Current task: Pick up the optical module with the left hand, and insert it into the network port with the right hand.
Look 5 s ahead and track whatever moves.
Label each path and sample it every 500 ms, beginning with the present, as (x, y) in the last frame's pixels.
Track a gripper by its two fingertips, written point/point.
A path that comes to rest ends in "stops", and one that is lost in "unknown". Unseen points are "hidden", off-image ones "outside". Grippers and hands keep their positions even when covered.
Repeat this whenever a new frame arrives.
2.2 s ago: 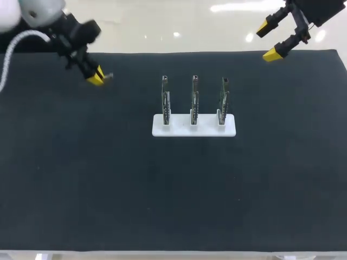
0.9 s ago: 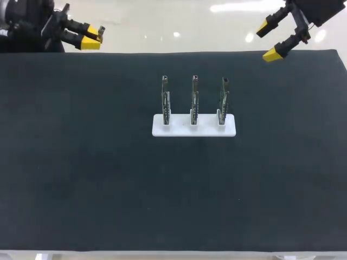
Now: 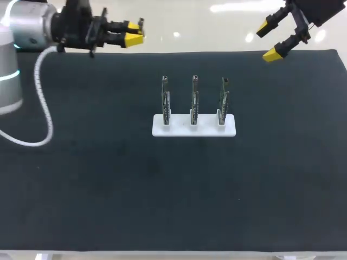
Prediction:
small metal optical module: (140, 28) (176, 28) (187, 33) (199, 39) stops
robot's left gripper: (144, 30)/(141, 41) (178, 29)/(177, 40) (193, 36)/(193, 46) (200, 41)/(199, 50) stops
robot's right gripper: (265, 58)/(259, 36) (265, 58)/(259, 36) (265, 58)/(259, 36) (265, 58)/(259, 36) (265, 58)/(259, 36) (258, 55)/(253, 33) (223, 45)/(221, 24) (206, 42)/(207, 21) (201, 42)/(203, 23) (201, 38)/(202, 28) (200, 36)/(200, 32)

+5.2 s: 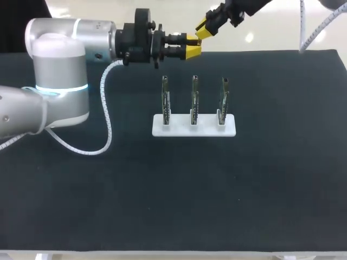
small metal optical module: (200, 40) (201, 41) (203, 42) (208, 46) (213, 50) (219, 55) (222, 62) (225, 68) (227, 71) stops
robot's left gripper: (201, 41)/(201, 52) (196, 34)/(196, 59) (169, 41)/(167, 65) (144, 46)/(136, 69) (142, 44)/(132, 66) stops
robot's right gripper: (199, 36)/(200, 32) (201, 36)/(201, 32) (202, 35)/(202, 32) (204, 34)/(204, 31) (205, 37)/(205, 34) (217, 49)/(217, 46) (220, 59)/(220, 56) (224, 64)/(224, 61) (226, 66)/(226, 62) stops

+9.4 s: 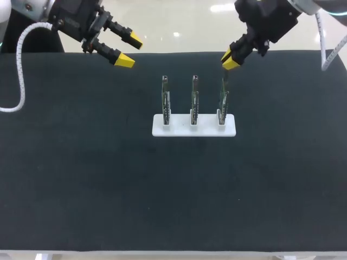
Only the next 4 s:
small metal optical module: (226, 73) (226, 74) (227, 75) (227, 75) (227, 76) (226, 79) (225, 83) (224, 86) (224, 87)
robot's right gripper: (226, 67)/(226, 63) (225, 70)/(224, 59) (226, 69)/(225, 56) (227, 61)/(227, 61) (228, 64)/(227, 63) (226, 67)/(226, 66) (226, 71)/(226, 71) (224, 75)/(224, 75) (224, 77)/(224, 76)

